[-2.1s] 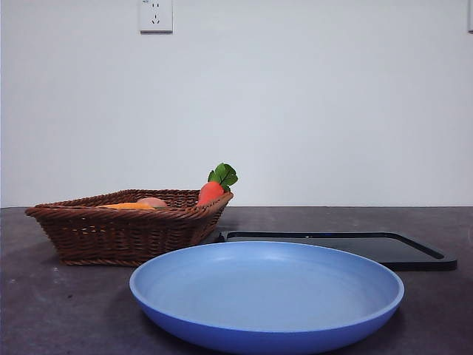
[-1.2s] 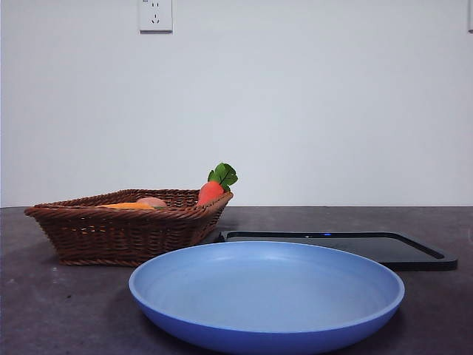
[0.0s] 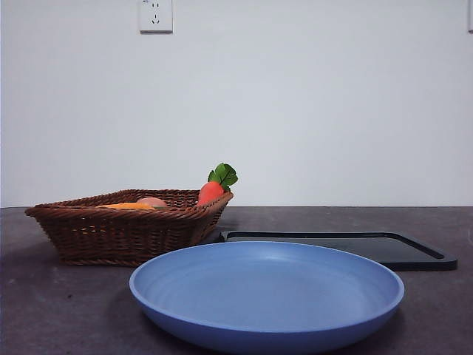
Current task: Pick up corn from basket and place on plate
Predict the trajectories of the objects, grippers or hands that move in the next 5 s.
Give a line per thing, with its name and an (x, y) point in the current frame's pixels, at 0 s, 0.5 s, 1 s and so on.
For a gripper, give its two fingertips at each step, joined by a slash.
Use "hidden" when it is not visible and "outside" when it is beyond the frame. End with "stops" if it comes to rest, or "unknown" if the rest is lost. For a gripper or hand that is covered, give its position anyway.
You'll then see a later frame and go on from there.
blue plate: (267, 295) (267, 295) (267, 295) (267, 295) (267, 295) (271, 297) (292, 267) (325, 184) (344, 154) (342, 158) (334, 183)
orange-yellow corn cob: (124, 217) (124, 217) (124, 217) (124, 217) (124, 217) (124, 217) (124, 217) (124, 217) (124, 217) (130, 202) (165, 124)
left gripper: outside outside (16, 3)/(44, 0) (18, 5)/(47, 0) (20, 9)/(50, 0) (21, 12)/(53, 0) (30, 49)/(67, 29) (55, 133)/(98, 109) (112, 192)/(150, 191) (113, 207)/(152, 206) (151, 127)/(191, 127)
right gripper: outside outside (449, 61)/(472, 80) (367, 220)/(407, 242) (350, 268)/(382, 273) (360, 276)/(373, 275) (375, 246)/(387, 246) (405, 171)/(416, 172) (422, 153)/(432, 154) (419, 156)/(430, 157) (413, 180)/(423, 180)

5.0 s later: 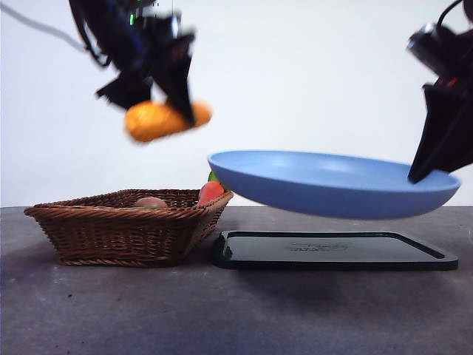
blue plate: (334, 184) (324, 206) (325, 211) (340, 190) (340, 203) (339, 233) stops
orange-yellow corn cob: (166, 121) (284, 136) (296, 183) (318, 173) (358, 190) (354, 223) (349, 228) stops
left gripper: (153, 124)/(193, 124) (285, 155)/(318, 136) (289, 190)/(325, 184) (281, 117)/(321, 90) (256, 57)/(292, 20) (254, 58)/(290, 22) (254, 59)/(291, 22) (253, 56)/(283, 27) (258, 47)/(265, 41) (256, 47)/(262, 43) (251, 49)/(257, 46)
right gripper: (412, 181)/(423, 181) (403, 205)/(412, 205) (403, 205)/(413, 205) (413, 188)/(422, 188) (410, 193)/(418, 198) (403, 224)/(416, 230) (398, 193)/(429, 209) (428, 104)/(461, 121) outside outside outside

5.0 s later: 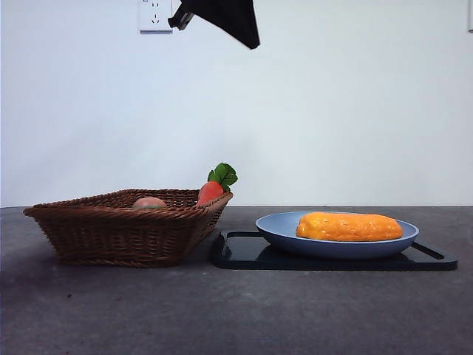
left gripper: (252, 49)/(258, 45) (229, 59)/(234, 56) outside outside outside outside outside outside outside outside outside

